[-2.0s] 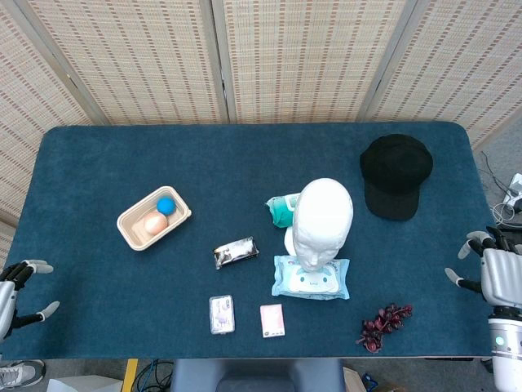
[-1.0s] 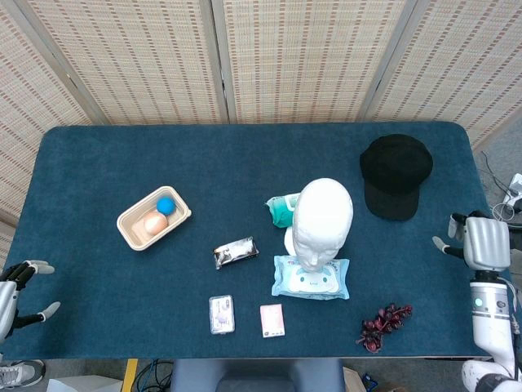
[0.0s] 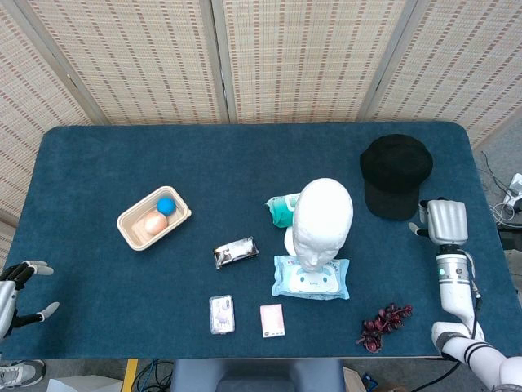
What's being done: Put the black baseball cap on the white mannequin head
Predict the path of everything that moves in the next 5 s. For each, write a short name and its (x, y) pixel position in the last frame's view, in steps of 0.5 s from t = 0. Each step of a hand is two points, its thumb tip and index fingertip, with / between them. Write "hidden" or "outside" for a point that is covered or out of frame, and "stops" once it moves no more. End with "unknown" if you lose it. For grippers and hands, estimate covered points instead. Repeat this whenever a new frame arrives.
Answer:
black baseball cap: (396, 176) (396, 176) (396, 176) (396, 176) (396, 176) (395, 175) (395, 169) (396, 161) (398, 157) (399, 150) (398, 148)
right robot hand: (409, 224)/(423, 221) (402, 225)/(415, 222) (394, 221)/(405, 218) (394, 223)/(405, 219) (392, 222)/(403, 218) (390, 219)/(401, 213) (389, 212)/(398, 202) (390, 203)/(397, 195) (392, 196)/(398, 192) (392, 182)/(399, 179) (389, 169)/(396, 166)

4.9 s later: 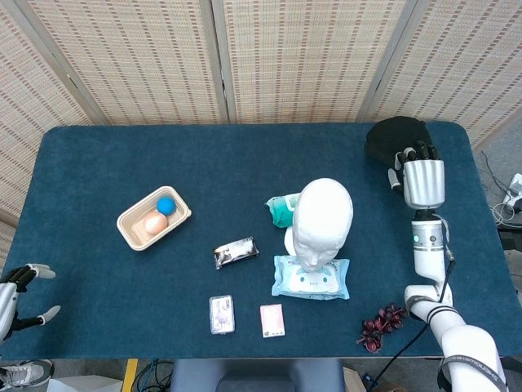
black baseball cap: (399, 147) (392, 150) (384, 151) (366, 152) (347, 161) (338, 175) (330, 195) (324, 217) (325, 227) stops
left robot hand: (60, 306)/(55, 275) (60, 307)/(55, 275) (61, 307)/(56, 276) (62, 307)/(57, 276) (63, 308)/(59, 277) (65, 309)/(62, 278) (66, 310)/(63, 279) stops
right robot hand: (390, 171)/(397, 167) (384, 162)/(391, 158) (378, 157)/(385, 153) (362, 162)/(367, 153) (348, 185)/(346, 175) (336, 214)/(330, 206) (321, 238)/(314, 239) (314, 260)/(308, 269) (315, 271)/(310, 284) (317, 275)/(313, 287) (321, 275)/(317, 286)

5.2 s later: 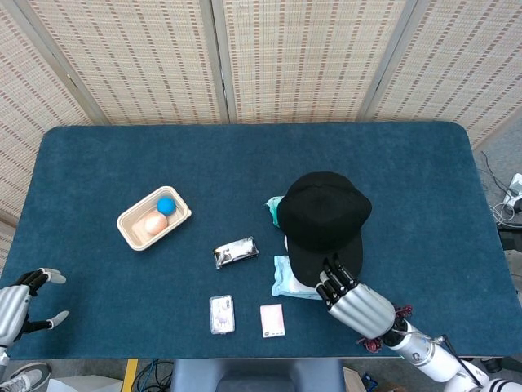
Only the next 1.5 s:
right robot hand: (323, 275)/(318, 286) (328, 277)/(323, 286) (340, 281)/(332, 267) (386, 284)/(378, 252)

